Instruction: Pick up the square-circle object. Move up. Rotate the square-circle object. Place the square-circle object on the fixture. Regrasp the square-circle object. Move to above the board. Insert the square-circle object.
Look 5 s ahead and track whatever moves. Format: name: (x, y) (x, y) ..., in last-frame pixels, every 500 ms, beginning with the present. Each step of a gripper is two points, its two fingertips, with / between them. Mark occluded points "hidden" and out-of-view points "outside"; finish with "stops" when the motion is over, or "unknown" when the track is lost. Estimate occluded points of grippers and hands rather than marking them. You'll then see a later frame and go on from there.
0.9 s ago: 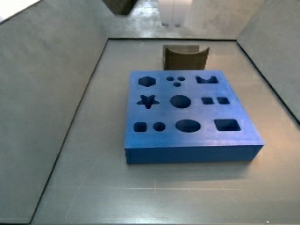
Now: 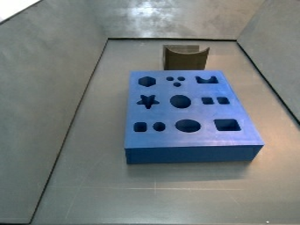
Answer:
light blue square-circle peg: hidden (137, 3) (126, 7) (126, 10) (132, 13) (135, 15) (136, 18) (137, 34) (138, 51) (143, 63) (148, 74)
gripper: outside outside outside outside outside outside outside outside (145, 31)/(132, 22) (147, 63)/(143, 52) (152, 68)/(150, 56)

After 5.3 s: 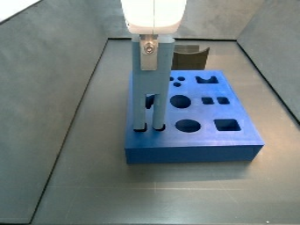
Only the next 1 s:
light blue square-circle peg: (151, 81) (155, 90) (154, 101)
gripper: (151, 71)/(149, 59) (153, 75)/(153, 63) (153, 92)/(154, 80)

